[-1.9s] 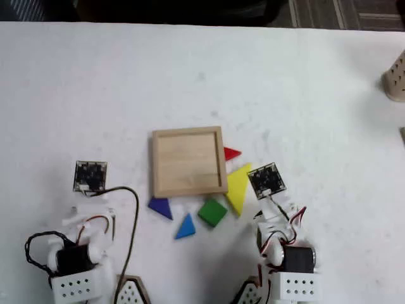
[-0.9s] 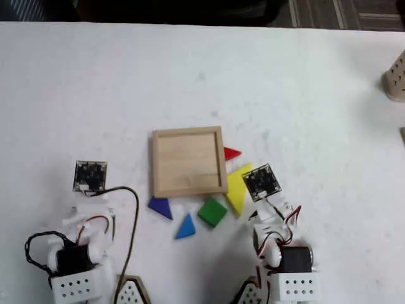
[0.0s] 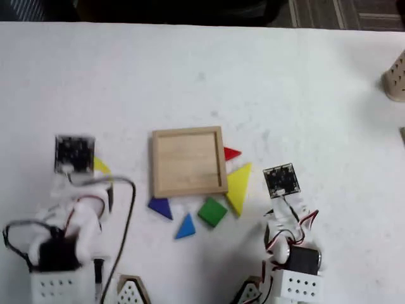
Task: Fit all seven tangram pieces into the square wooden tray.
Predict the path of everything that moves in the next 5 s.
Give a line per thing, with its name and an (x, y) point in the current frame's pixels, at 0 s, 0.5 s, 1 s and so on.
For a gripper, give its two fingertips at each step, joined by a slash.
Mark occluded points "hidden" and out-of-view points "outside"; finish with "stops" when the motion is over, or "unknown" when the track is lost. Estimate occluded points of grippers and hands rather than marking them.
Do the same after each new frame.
square wooden tray: (189, 161) (188, 161) (179, 158) (154, 155) (134, 157) (116, 157) (132, 164) (130, 163) (118, 159) stops
left gripper: (80, 160)/(94, 159) (130, 153)/(151, 157) (144, 154)/(156, 155) (120, 153)/(133, 152) (101, 154)/(112, 153) (82, 159)/(93, 156) (97, 163)/(109, 163) (95, 162)/(107, 162) (84, 158)/(99, 156) (86, 158)/(105, 156) (83, 158)/(104, 155)
right gripper: (275, 193)/(282, 191) (282, 194)/(289, 193) (282, 194)/(289, 193) (282, 194)/(289, 193) (282, 193)/(289, 192) (282, 190)/(291, 188) (274, 183)/(287, 180) (252, 177)/(269, 171) (218, 174)/(236, 166) (192, 178)/(210, 168) (179, 189)/(196, 178)

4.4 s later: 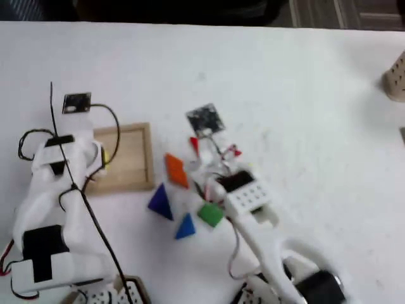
square wooden tray: (118, 159) (118, 159) (118, 159) (118, 159) (116, 158) (115, 157) (114, 156) (113, 155) stops
purple triangle: (161, 203) hidden hidden hidden hidden hidden (161, 189) hidden hidden hidden hidden
left gripper: (87, 158)/(106, 156) (84, 158)/(104, 155) (81, 158)/(102, 154) stops
right gripper: (196, 175)/(214, 166) (182, 186)/(200, 175) (169, 197)/(185, 185) (156, 208)/(171, 194) (157, 204)/(173, 190) (158, 200)/(174, 186) (157, 196)/(174, 183) (153, 194)/(170, 180) (153, 192)/(169, 179) (154, 190)/(169, 178) (155, 188)/(170, 177)

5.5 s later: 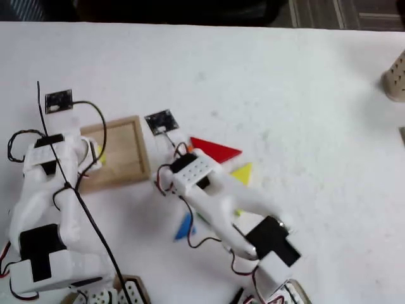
left gripper: (78, 158)/(102, 154) (78, 158)/(102, 154) (78, 158)/(102, 154) (78, 158)/(102, 154) (78, 158)/(102, 154) (78, 158)/(102, 154) (78, 158)/(102, 154) (78, 158)/(102, 154) (82, 158)/(106, 156) (123, 170)/(155, 177) (49, 158)/(87, 145)
right gripper: (168, 181)/(185, 171) (165, 184)/(183, 174) (173, 177)/(191, 169) (173, 181)/(189, 172) (169, 189)/(183, 178) (170, 187)/(184, 177) (173, 185)/(187, 175) (175, 184)/(188, 174) (173, 184)/(187, 173) (179, 173)/(192, 163) (177, 168)/(190, 158)

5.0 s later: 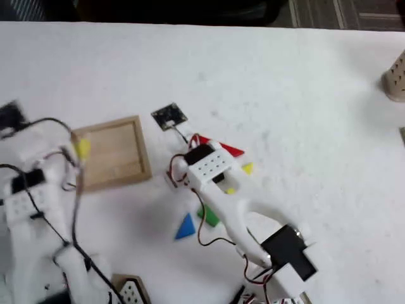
square wooden tray: (111, 154) (111, 154) (112, 154) (113, 155) (124, 157) (151, 162) (172, 167) (169, 167) (166, 167) stops
purple triangle: hidden hidden hidden (130, 157) (141, 160) (168, 167) (189, 173) (186, 174) (183, 176) stops
orange parallelogram: (195, 156) (195, 156) (195, 156) (195, 156) (199, 159) (209, 167) (217, 173) hidden hidden (224, 172) (224, 172)
large red triangle: (216, 151) (216, 151) (216, 151) (216, 151) (220, 150) (230, 149) (239, 148) stops
large yellow triangle: (237, 186) (237, 186) (237, 186) (237, 186) (238, 186) (241, 186) (243, 186) (245, 186) stops
small tan triangle: hidden hidden hidden (208, 184) (211, 185) (218, 189) (224, 193) hidden hidden (231, 196) (231, 196)
left gripper: (49, 158)/(87, 145) (35, 159)/(68, 145) (27, 159)/(57, 145) (27, 159)/(57, 145) (29, 158)/(60, 144) (32, 157)/(63, 143) (36, 155)/(67, 142) (39, 154)/(71, 141) (43, 152)/(75, 140) (48, 152)/(79, 140) (60, 152)/(92, 143)
right gripper: (177, 168)/(190, 158) (141, 163)/(154, 152) (123, 155)/(137, 144) (131, 149)/(145, 139) (147, 152)/(160, 145) (175, 157)/(187, 152) (197, 161)/(208, 158) (195, 164)/(207, 161) (193, 166)/(205, 165) (197, 165)/(210, 164) (205, 170)/(218, 167)

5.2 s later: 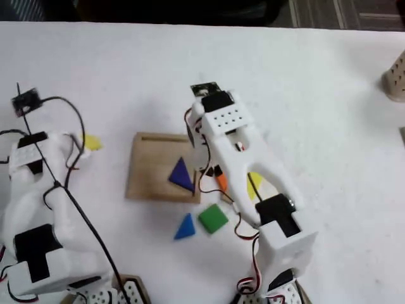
purple triangle: (182, 176) (182, 176) (182, 176) (179, 176) (174, 176) (171, 175) hidden (159, 168) (157, 167) (154, 166) hidden
left gripper: (66, 152)/(100, 144) (70, 152)/(104, 144) (71, 152)/(95, 147) (72, 153)/(88, 149) (72, 153)/(85, 150) (72, 153)/(84, 150) (72, 153)/(82, 151) (72, 153)/(81, 151) (77, 154)/(86, 152) (84, 154)/(91, 153) (117, 160)/(124, 160)
right gripper: (208, 174)/(220, 170) (191, 177)/(206, 170) (187, 176)/(203, 169) (182, 177)/(200, 170) (173, 177)/(191, 170) (172, 180)/(190, 172) (163, 179)/(180, 171) (168, 168)/(185, 161) (180, 162)/(198, 155) (193, 156)/(211, 150) (209, 152)/(229, 148)

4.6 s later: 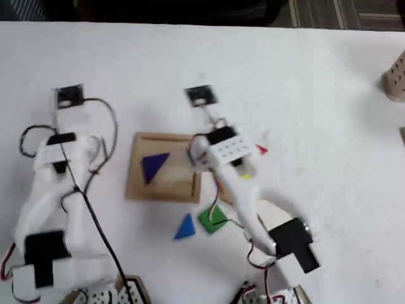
square wooden tray: (165, 167) (165, 167) (165, 167) (163, 164) (161, 160) stops
purple triangle: (153, 165) hidden hidden (153, 143) (149, 138) stops
orange parallelogram: (224, 171) (224, 171) (224, 171) (224, 171) (224, 171) (224, 171) (224, 171) (224, 171) (224, 171) (224, 172) (217, 176)
small tan triangle: (231, 196) (231, 196) (231, 196) (231, 196) (231, 196) (231, 196) (231, 196) (231, 196) (231, 196) (232, 197) (235, 204)
left gripper: (85, 155)/(92, 153) (125, 161)/(132, 161) (154, 163)/(161, 164) (142, 148)/(150, 149) (135, 144)/(143, 144) (116, 147)/(124, 147) (110, 148)/(118, 148) stops
right gripper: (196, 155)/(214, 149) (213, 151)/(233, 148) (227, 147)/(247, 146) (227, 147)/(247, 146) (226, 148)/(247, 147) (224, 153)/(245, 153) (221, 164)/(242, 166) (215, 168)/(236, 170) (215, 172)/(233, 174) (215, 172)/(231, 173) (212, 175)/(226, 169)

